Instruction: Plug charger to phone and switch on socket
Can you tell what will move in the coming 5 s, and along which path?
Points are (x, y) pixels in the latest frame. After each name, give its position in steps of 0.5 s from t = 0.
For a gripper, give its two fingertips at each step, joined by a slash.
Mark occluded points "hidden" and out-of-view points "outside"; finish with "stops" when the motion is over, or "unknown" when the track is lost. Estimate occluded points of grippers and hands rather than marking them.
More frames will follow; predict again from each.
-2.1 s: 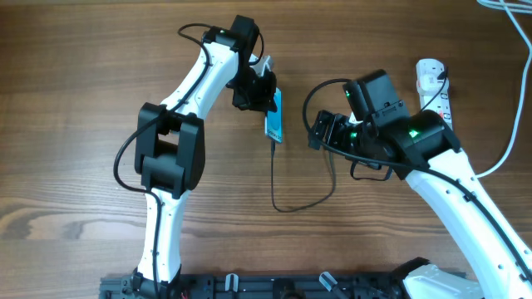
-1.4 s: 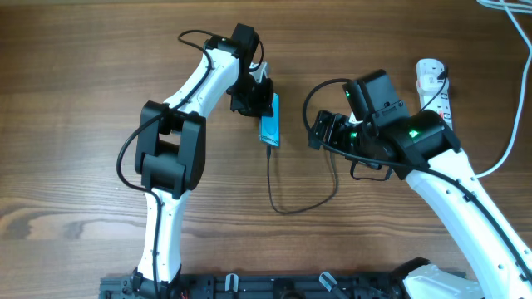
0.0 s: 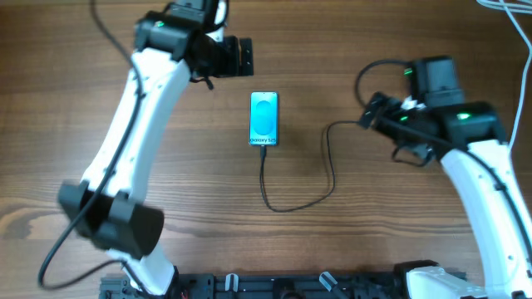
robot's left gripper: (207, 69)/(250, 66) (194, 63)/(240, 60) stops
robot's right gripper: (363, 117)/(402, 138) (469, 83)/(496, 118) (459, 96)/(484, 125) (450, 97)/(476, 125) (447, 97)/(473, 124) (436, 107)/(460, 136) (404, 153)/(435, 183) (402, 158)/(433, 189) (399, 156)/(434, 181) (390, 144)/(430, 156) (373, 162)/(418, 152)

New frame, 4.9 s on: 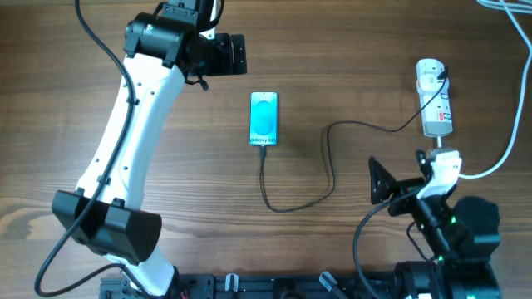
robot's left gripper: (194, 63)/(240, 60) (194, 63)/(240, 60) (194, 63)/(240, 60) (194, 63)/(240, 60) (194, 63)/(240, 60) (194, 67)/(239, 64) (168, 126)/(214, 123) (162, 166)/(205, 171) (162, 154)/(205, 160) (152, 156)/(195, 160) (142, 158)/(187, 160)

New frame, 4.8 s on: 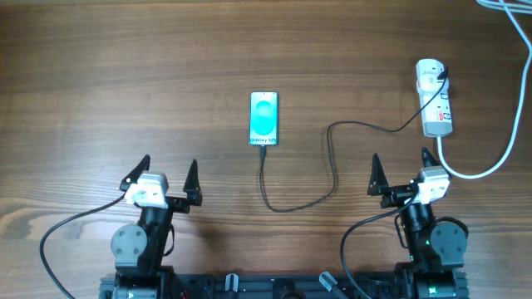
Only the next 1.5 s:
robot's left gripper: (149, 157)/(194, 161) (137, 159)/(182, 158) stops

